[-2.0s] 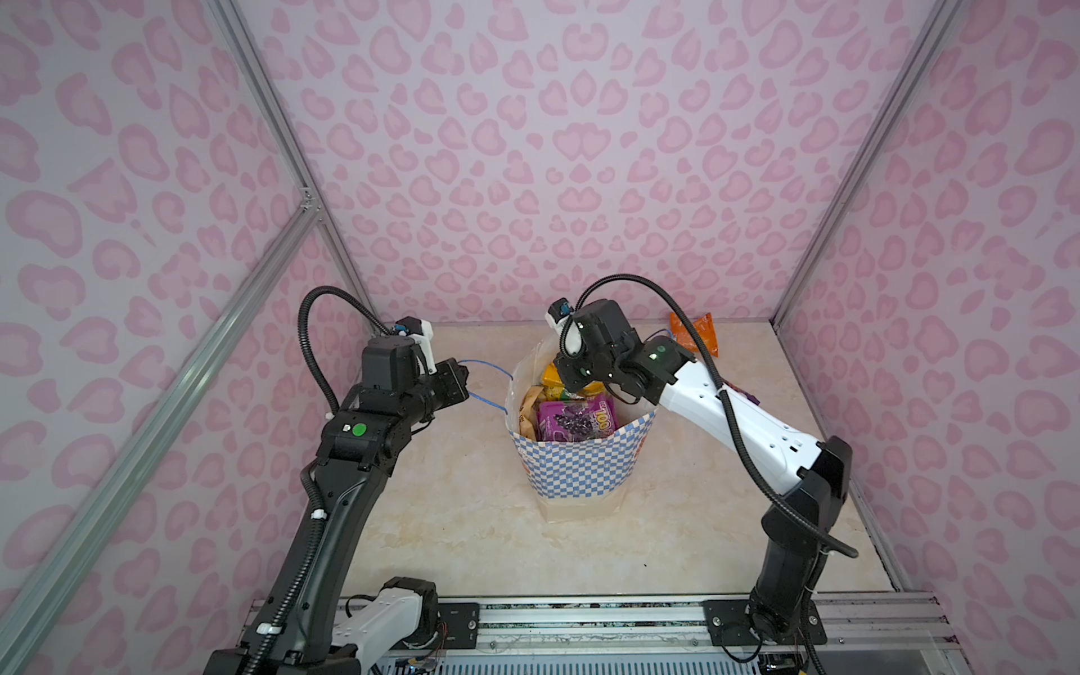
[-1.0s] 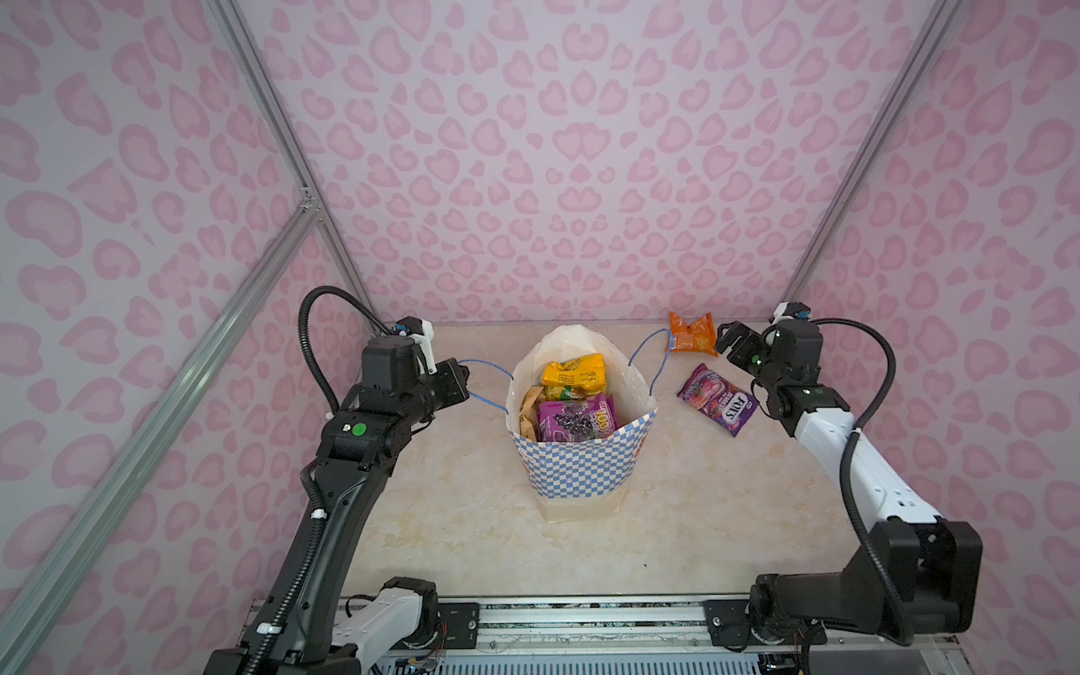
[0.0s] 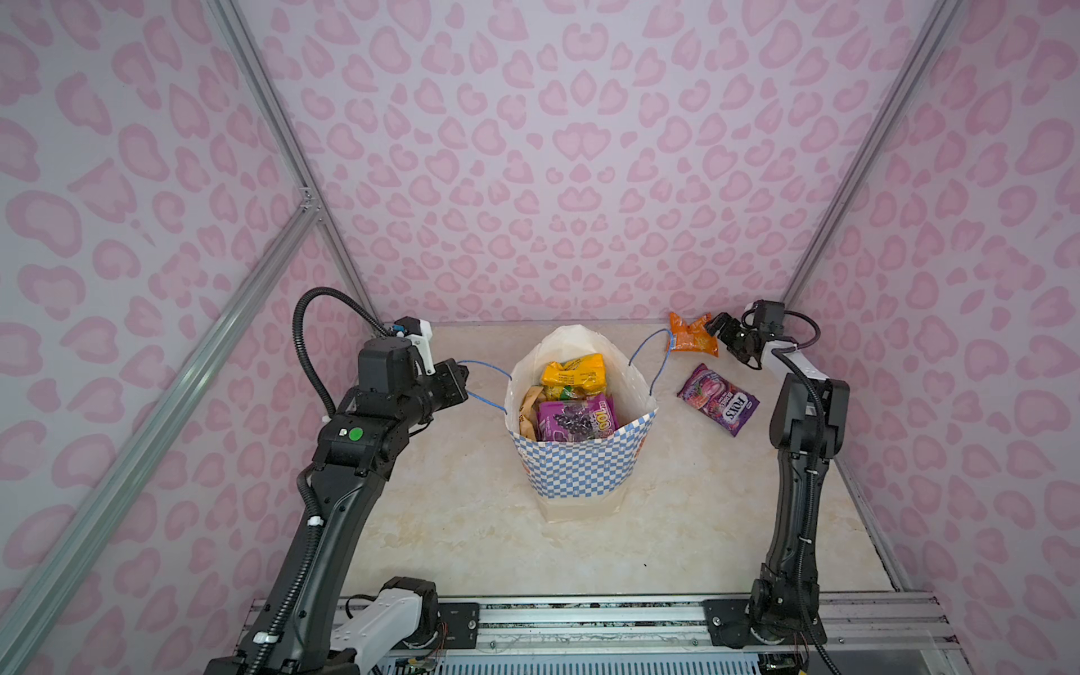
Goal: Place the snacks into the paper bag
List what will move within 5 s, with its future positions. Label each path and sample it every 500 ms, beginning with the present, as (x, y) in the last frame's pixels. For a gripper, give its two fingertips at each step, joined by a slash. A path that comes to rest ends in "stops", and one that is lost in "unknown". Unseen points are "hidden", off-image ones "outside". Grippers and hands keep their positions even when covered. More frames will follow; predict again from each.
orange snack packet: (692, 334) (691, 335) (688, 338) (688, 335) (691, 313) (690, 285) (651, 291) (571, 358) (546, 401) (550, 413) (550, 424)
right gripper: (707, 329)/(721, 314) (693, 329)/(705, 316) (688, 336)/(695, 327) (690, 334)/(694, 330) (697, 314)/(700, 310) (695, 287)/(699, 284) (657, 292)/(662, 289) (580, 356)/(585, 353) (554, 398)/(560, 394) (561, 413)/(566, 409) (560, 427)/(565, 422)

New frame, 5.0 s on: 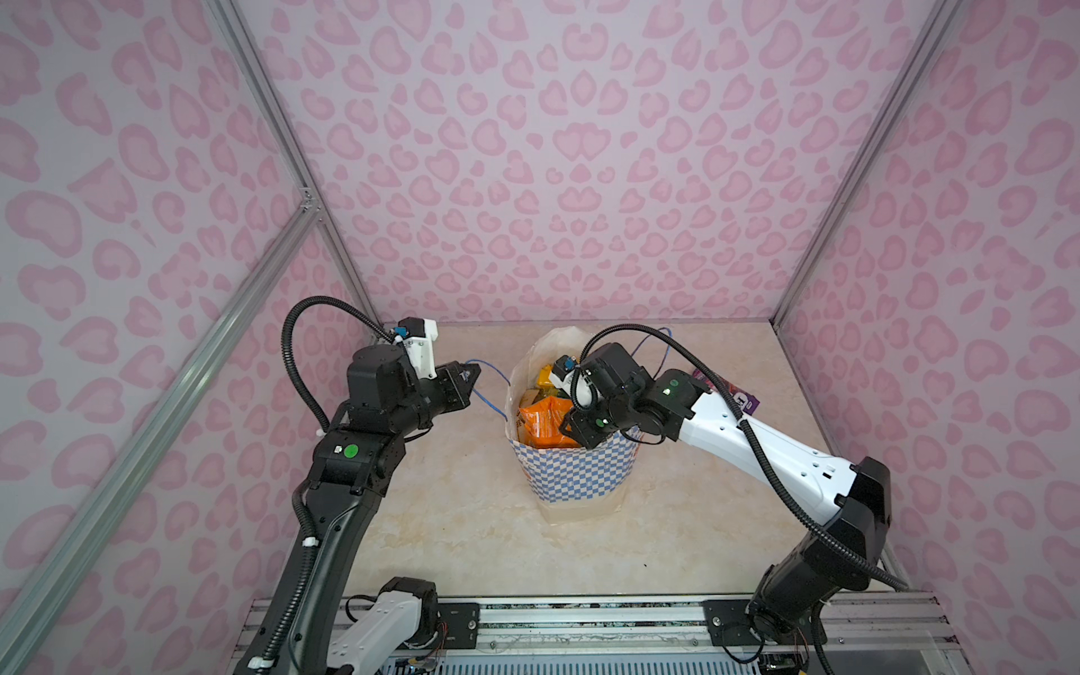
purple Fox's candy packet: (717, 398) (717, 398) (717, 398) (717, 398) (717, 398) hidden hidden hidden (717, 398) (705, 397) (688, 395)
right gripper: (560, 427)/(565, 422) (557, 395)/(569, 386) (537, 403)/(548, 395) (537, 406)/(548, 400) (539, 397)/(554, 390) (574, 363)/(596, 356) (636, 363)/(657, 355) (698, 364)/(719, 354) (744, 364)/(766, 353) (727, 397)/(731, 373) (687, 390)/(705, 378)

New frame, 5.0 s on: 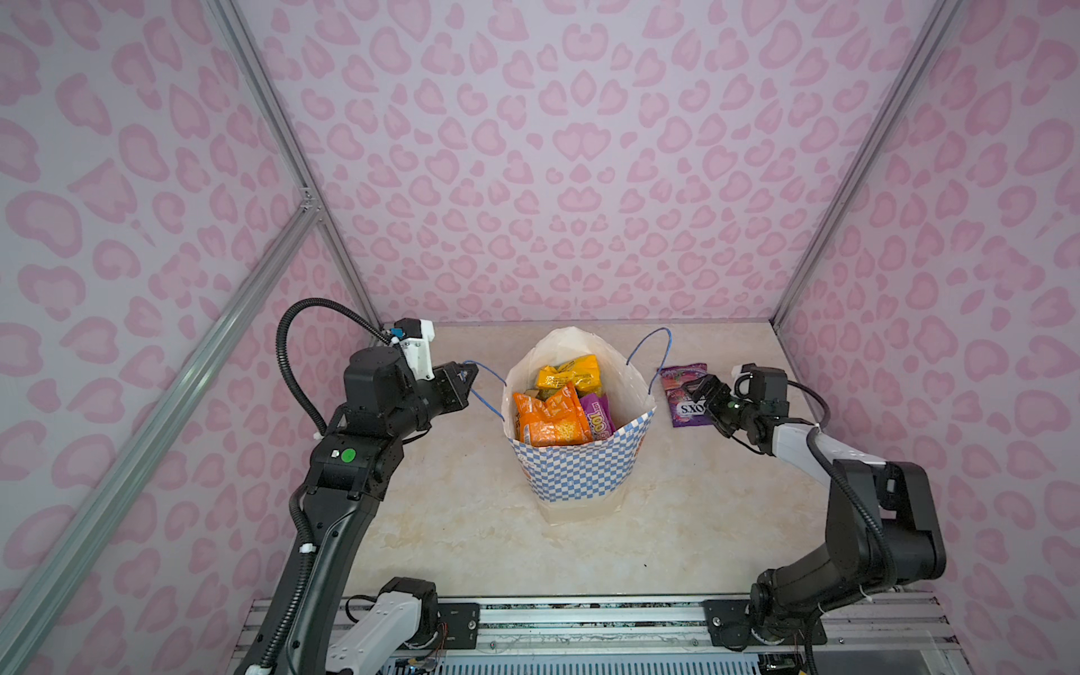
right gripper: (687, 390)/(705, 378) (703, 387)/(720, 372) (686, 391)/(702, 376) (663, 393)/(675, 376) (666, 387)/(678, 371) (673, 385)/(682, 369) (680, 390)/(687, 373) (688, 397)/(697, 380) (696, 385)/(710, 366) (683, 393)/(696, 373) (682, 390)/(694, 371)

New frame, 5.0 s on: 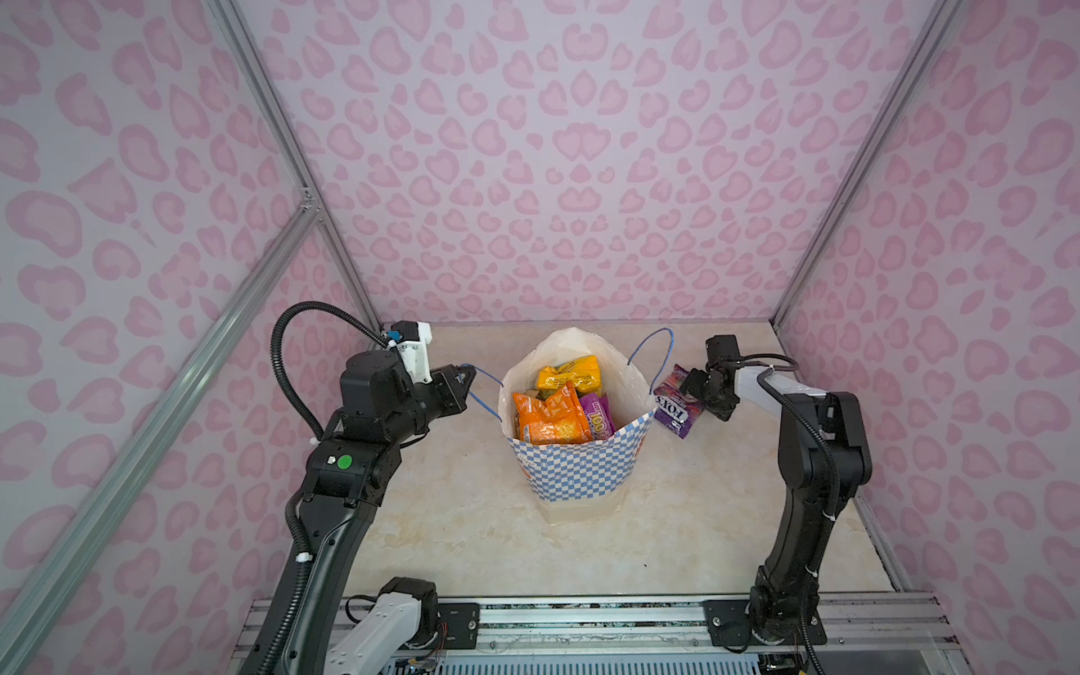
purple Fox's candy packet: (678, 402) (680, 395) (685, 405) (709, 354) (633, 302) (569, 368) (559, 404) (557, 409) (555, 412) stops
right gripper: (682, 390)/(694, 371) (690, 388)/(694, 381) (700, 395)/(704, 390) (727, 351)/(731, 346) (648, 290)/(653, 287) (570, 353)/(575, 349) (562, 389)/(568, 386) (558, 396)/(563, 392) (552, 400)/(559, 395) (546, 386)/(557, 380) (541, 372)/(555, 365)

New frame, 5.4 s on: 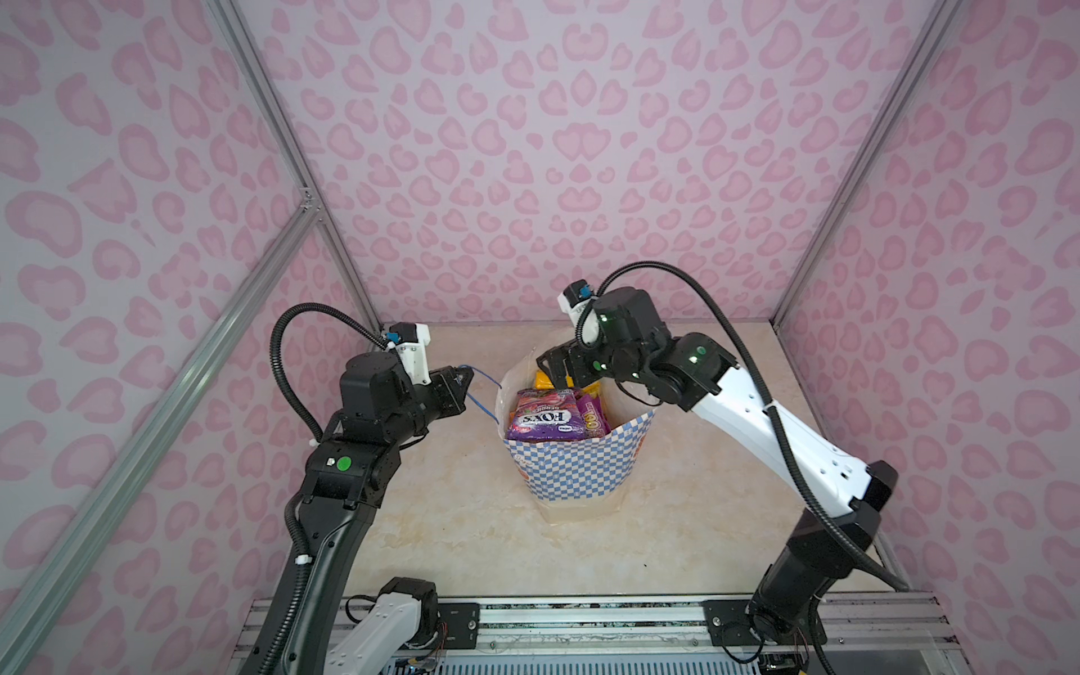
blue checkered paper bag: (575, 424) (575, 424) (575, 424) (575, 423) (575, 420) (576, 417) (584, 403) (604, 373) (602, 395) stops
orange snack packet: hidden hidden hidden hidden (550, 422) (553, 419) (563, 407) (586, 385) (578, 398) stops
purple Fox's candy packet: (547, 415) (547, 415) (547, 415) (547, 413) (550, 406) (551, 404) (562, 391) (583, 366) (577, 383) stops
yellow snack packet: (567, 376) (567, 376) (567, 376) (568, 376) (573, 376) (573, 374) (579, 362) (598, 333) (606, 358) stops
magenta snack packet: (574, 422) (574, 422) (574, 422) (574, 422) (577, 422) (578, 419) (588, 408) (609, 382) (601, 396) stops
left gripper: (467, 366)/(472, 373) (468, 366)/(473, 373) (470, 365)/(475, 372) (479, 360)/(484, 366) (510, 339)/(513, 344) (534, 316)/(536, 321) (542, 299)/(544, 304) (557, 284)/(559, 290) (558, 301)/(560, 306) (555, 310)/(560, 315) (512, 336)/(523, 342)
right gripper: (537, 361)/(553, 353) (632, 319)/(648, 318) (618, 331)/(630, 328) (612, 332)/(616, 329) (615, 329)/(616, 326) (615, 322)/(617, 317) (617, 306)/(619, 301) (636, 285)/(637, 280) (641, 306)/(643, 301) (651, 312)/(654, 305) (663, 339)/(673, 334)

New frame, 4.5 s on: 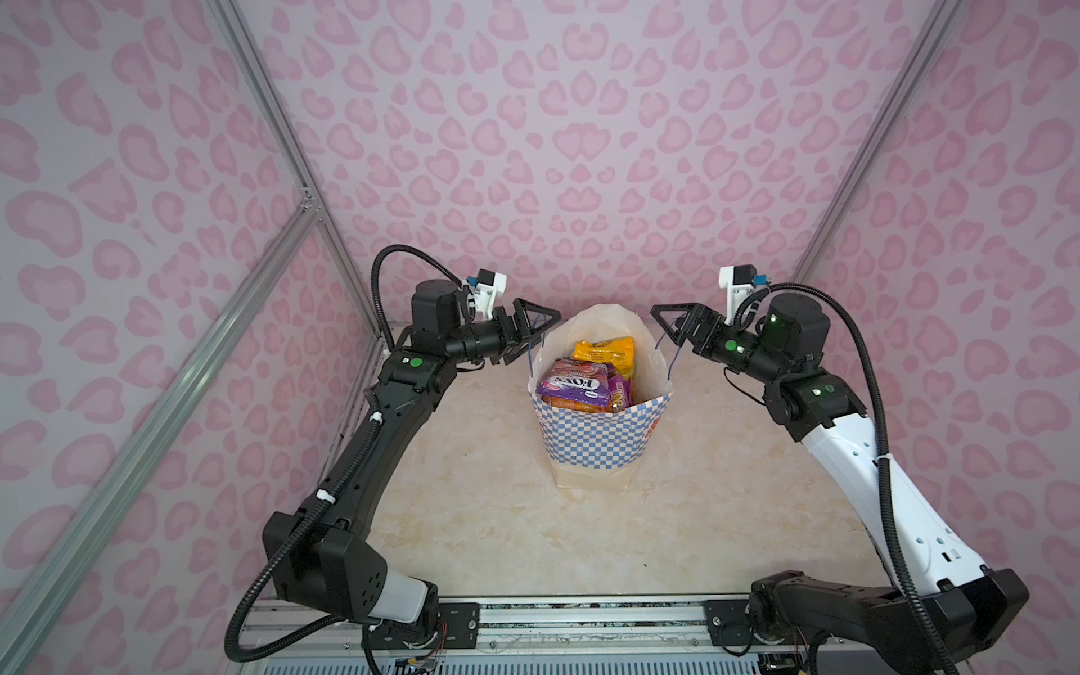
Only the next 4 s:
left gripper: (555, 310)/(560, 316) (506, 340)/(518, 345) (437, 384)/(456, 388) (411, 401)/(430, 413) (401, 415)/(438, 414) stops
right gripper: (651, 312)/(655, 305) (665, 341)/(676, 337) (698, 376)/(712, 374) (708, 413)/(720, 396) (703, 430)/(710, 407) (700, 422)/(710, 406) (707, 430)/(717, 405) stops

